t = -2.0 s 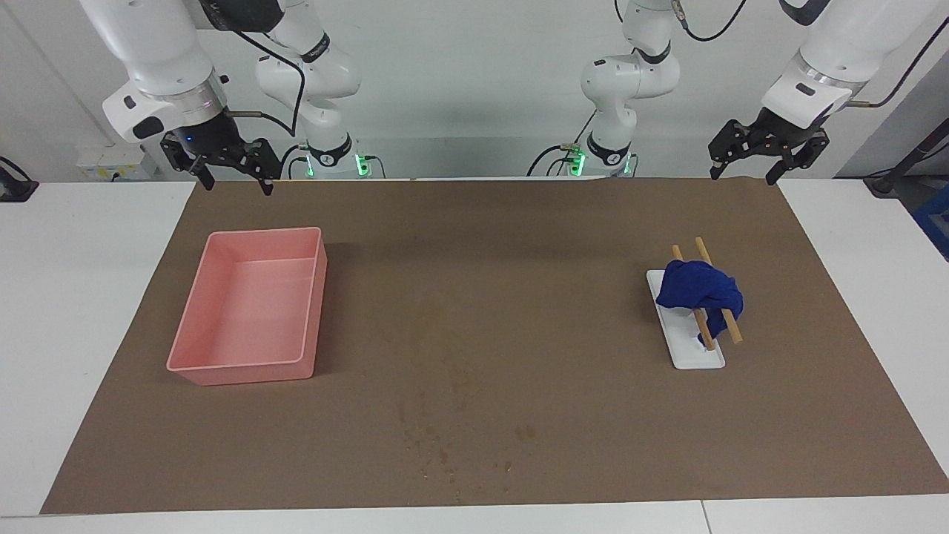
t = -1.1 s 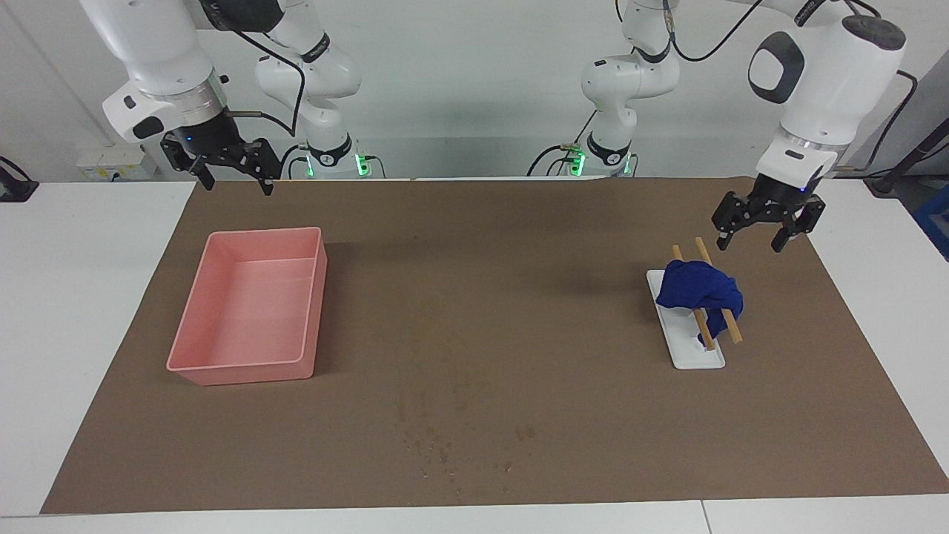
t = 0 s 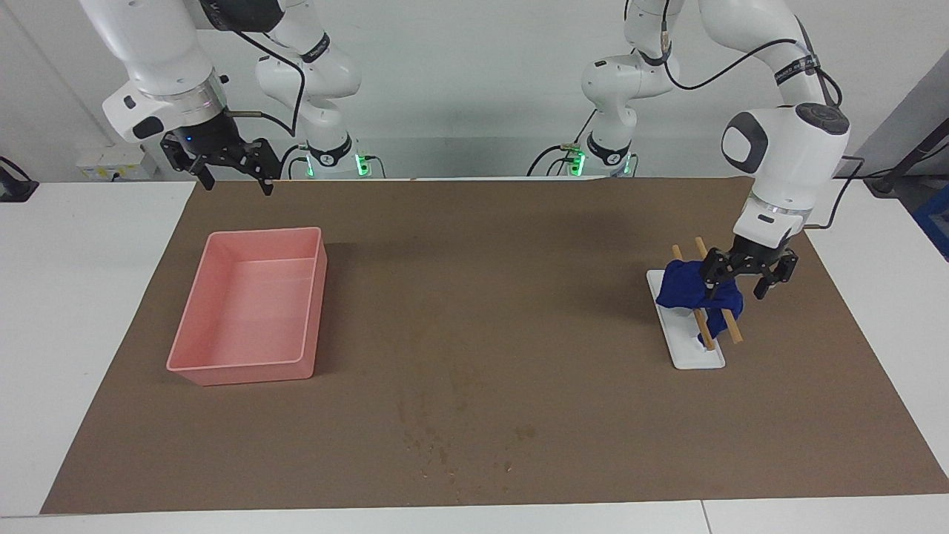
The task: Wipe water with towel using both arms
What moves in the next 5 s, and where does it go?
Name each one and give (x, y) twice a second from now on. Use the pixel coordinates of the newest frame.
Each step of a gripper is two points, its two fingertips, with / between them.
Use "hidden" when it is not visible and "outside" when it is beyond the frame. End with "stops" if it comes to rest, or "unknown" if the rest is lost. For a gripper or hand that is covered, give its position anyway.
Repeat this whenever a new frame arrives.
blue towel: (701, 292) (701, 292) (701, 293) (702, 280) (633, 263) (547, 242) (503, 235) (476, 228) (464, 222) stops
robot's left gripper: (713, 297)/(759, 296) (703, 298)/(745, 297) (725, 300)/(733, 300) (727, 288)/(733, 288) (666, 259)/(670, 257) (562, 235)/(563, 232) (536, 222)/(535, 218) (492, 212)/(491, 208) (485, 204)/(483, 200) (487, 200)/(485, 195) (512, 210)/(500, 181)
robot's right gripper: (213, 186)/(268, 191) (213, 186)/(268, 191) (214, 185)/(268, 190) (210, 176)/(266, 181) (221, 177)/(272, 183) (286, 177)/(325, 192) (390, 190)/(414, 215) (448, 191)/(466, 219) (465, 192)/(475, 220) (468, 203)/(471, 214) (467, 207)/(469, 215)

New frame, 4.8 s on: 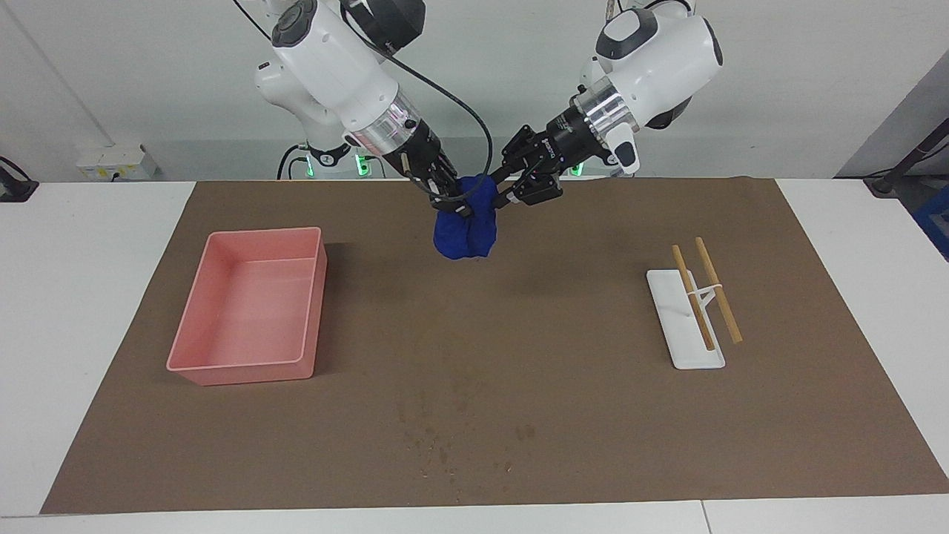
blue towel: (466, 220) (461, 222) (450, 227) (409, 242) (329, 265) (288, 282) (340, 299) (386, 334) (415, 319) (440, 305) (425, 319)
robot's left gripper: (495, 204)/(488, 186) (541, 219)/(528, 191) (609, 240)/(616, 221) (646, 225)/(690, 219) (688, 203)/(739, 201) (699, 196)/(750, 195) stops
robot's right gripper: (468, 205)/(470, 213) (465, 208)/(467, 216) (454, 213)/(455, 221) (413, 229)/(415, 237) (333, 243)/(340, 249) (259, 270)/(267, 274) (363, 268)/(373, 270) (387, 316)/(396, 318) (422, 301)/(430, 304) (456, 285)/(464, 287) (439, 305)/(447, 306)

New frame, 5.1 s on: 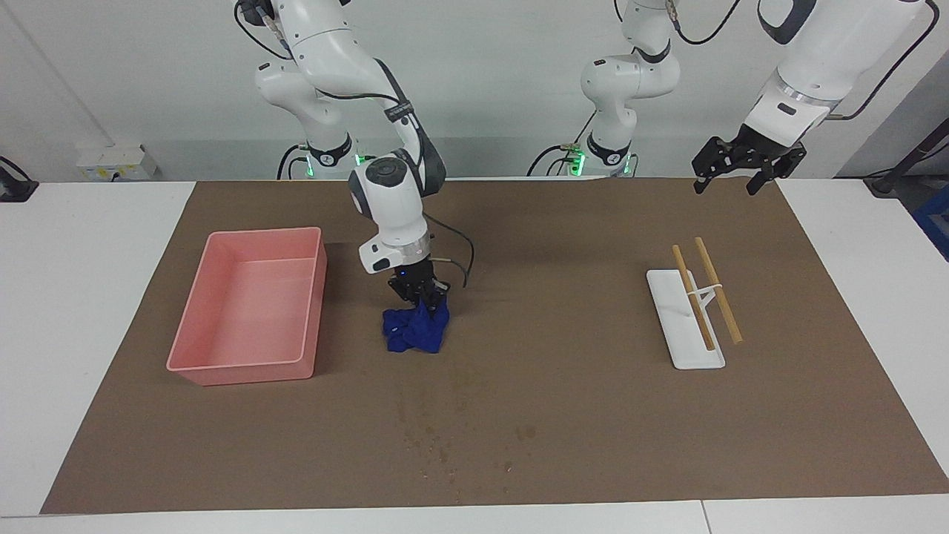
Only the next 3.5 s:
blue towel: (417, 326) (405, 327) (348, 286) (271, 279) (274, 290) stops
robot's right gripper: (424, 313)/(432, 315) (400, 301)/(409, 304) (295, 253)/(305, 255) (262, 271)/(272, 271) (239, 265)/(281, 265) (229, 227)/(279, 231) (223, 198)/(277, 203) unknown

